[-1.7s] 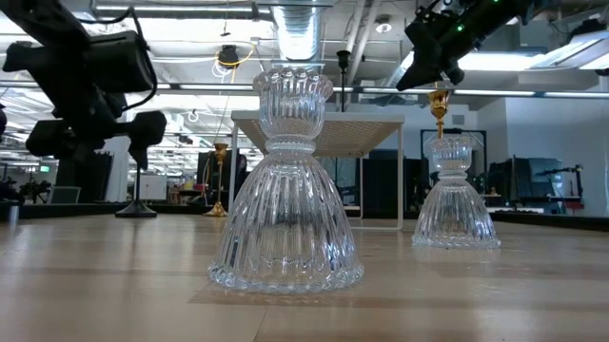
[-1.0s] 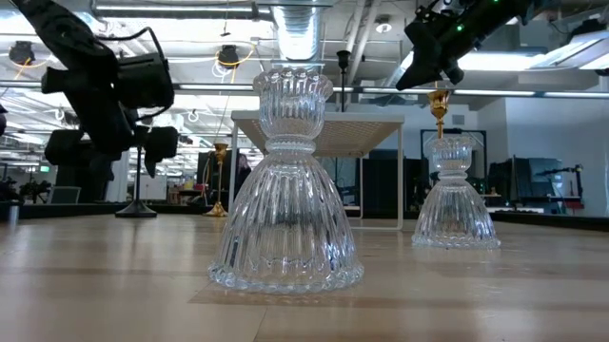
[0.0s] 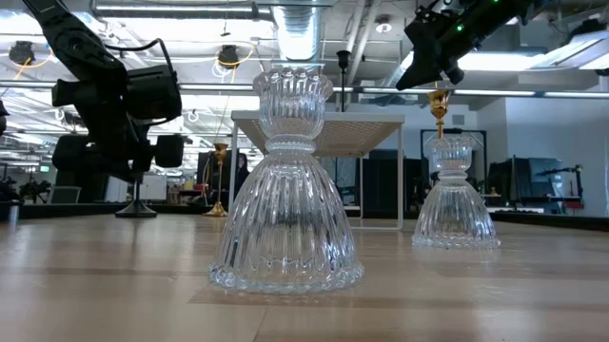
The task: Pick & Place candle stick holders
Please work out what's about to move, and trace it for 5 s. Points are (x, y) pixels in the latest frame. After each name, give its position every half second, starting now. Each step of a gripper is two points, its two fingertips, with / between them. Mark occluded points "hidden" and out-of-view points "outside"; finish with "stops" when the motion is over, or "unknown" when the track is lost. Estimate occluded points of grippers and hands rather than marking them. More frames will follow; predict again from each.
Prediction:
black metal candlestick holder: (137, 176) (139, 176) (141, 176) (141, 176) (141, 176) (141, 176) (143, 175) (144, 175) (158, 154) (190, 101) (229, 71)
robot's left gripper: (136, 185)/(140, 185) (145, 183)/(146, 183) (153, 163)/(153, 163) (128, 163)/(128, 163) (121, 168)/(139, 168) (124, 178)/(158, 178) (131, 183)/(161, 183) (146, 184)/(149, 184) (162, 171)/(163, 171) (194, 110)/(195, 110) (240, 81)/(240, 81)

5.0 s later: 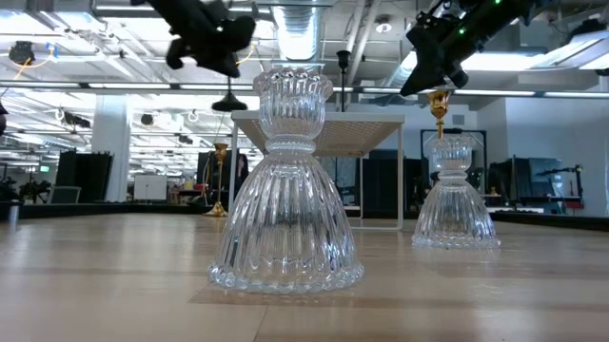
black metal candlestick holder: (229, 71) (257, 85) (276, 93) (290, 97) (291, 99) stops
robot's left gripper: (240, 81)/(240, 81) (281, 89)/(281, 89) (296, 102)/(297, 102) (311, 102)/(312, 102) (309, 109)/(309, 109) (307, 113)/(307, 113) (305, 118)/(306, 118) (300, 119)/(310, 116) (300, 117)/(319, 111) (287, 79)/(306, 69) (266, 39)/(277, 27)

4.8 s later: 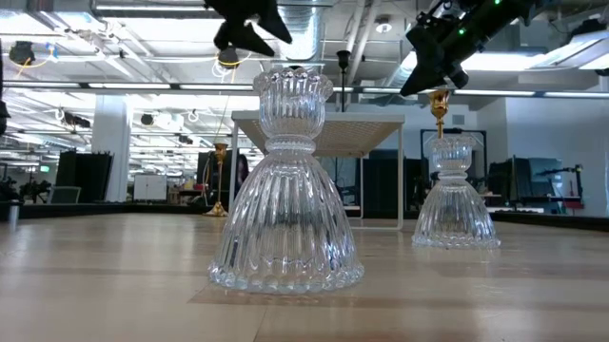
robot's left gripper: (274, 56)/(289, 43) (261, 24)/(266, 16) (242, 20)/(242, 20) outside (230, 1)/(230, 1) stops
robot's right gripper: (400, 94)/(400, 94) (390, 80)/(390, 80) (383, 49)/(383, 49) (380, 37)/(380, 37) (398, 37)/(398, 37) (438, 10)/(438, 10) (483, 36)/(483, 36) (486, 98)/(486, 98) (468, 147)/(468, 147) (441, 146)/(450, 155) (426, 151)/(438, 159)

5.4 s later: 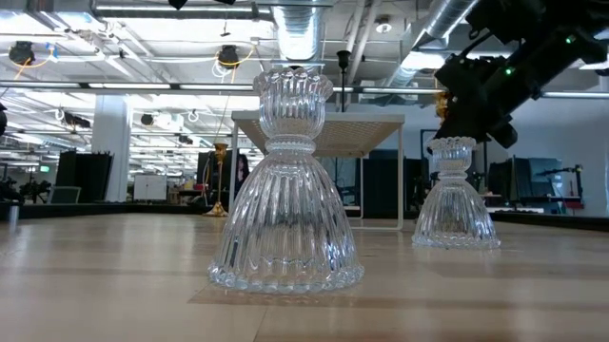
brass candlestick holder: (443, 159) (437, 87) (391, 40) (349, 64) (348, 79) stops
robot's left gripper: (233, 5)/(233, 5) (233, 5)/(233, 5) (232, 5)/(233, 4) (232, 5)/(233, 5) (233, 5)/(233, 5) (233, 5)/(233, 4) (232, 5)/(233, 4) (233, 5)/(233, 4) (233, 5)/(233, 5) (231, 6)/(232, 6) (223, 41)/(224, 40)
robot's right gripper: (428, 151)/(429, 151) (420, 76)/(420, 76) (381, 27)/(381, 28) (339, 64)/(339, 64) (339, 76)/(339, 76) (339, 77)/(339, 77) (339, 77)/(340, 77) (338, 76)/(340, 78) (336, 74)/(339, 77) (353, 66)/(362, 77) (397, 46)/(400, 51)

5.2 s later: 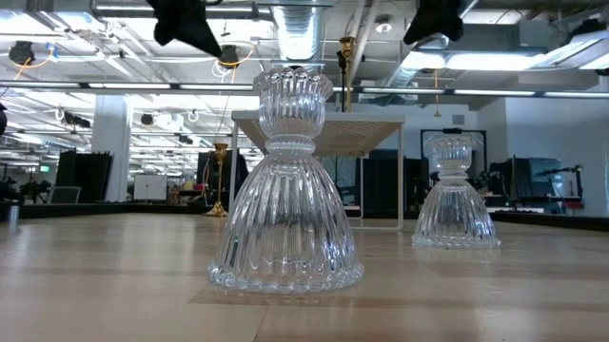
brass candlestick holder: (219, 181) (219, 181) (219, 181) (219, 181) (219, 181) (219, 181) (219, 181) (220, 180) (218, 168) (197, 118) (236, 83)
robot's left gripper: (218, 57)/(219, 57) (192, 108)/(192, 107) (200, 144)/(200, 143) (203, 154)/(203, 154) (200, 178)/(201, 176) (202, 185)/(214, 177) (217, 182)/(233, 175) (224, 186)/(235, 181) (232, 177)/(232, 177) (201, 127)/(202, 127) (241, 58)/(241, 57)
robot's right gripper: (404, 42)/(404, 43) (416, 28)/(416, 28) (427, 16)/(427, 16) stops

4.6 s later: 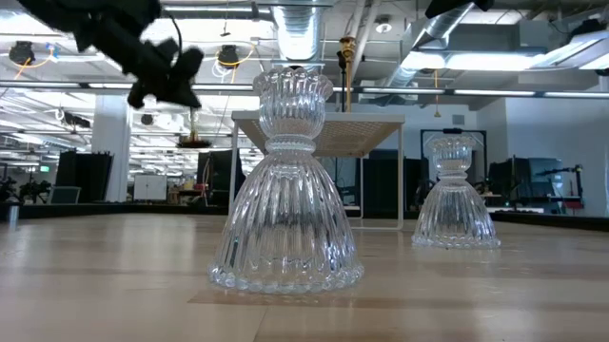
brass candlestick holder: (193, 107) (246, 77) (281, 68) (285, 82) hidden hidden hidden hidden hidden hidden hidden
robot's left gripper: (201, 110)/(202, 110) (254, 56)/(255, 55) (296, 68)/(296, 68) (302, 78)/(303, 78) (309, 87)/(310, 87) (306, 90)/(307, 89) (306, 90)/(308, 89) (306, 89)/(309, 88) (300, 93)/(312, 88) stops

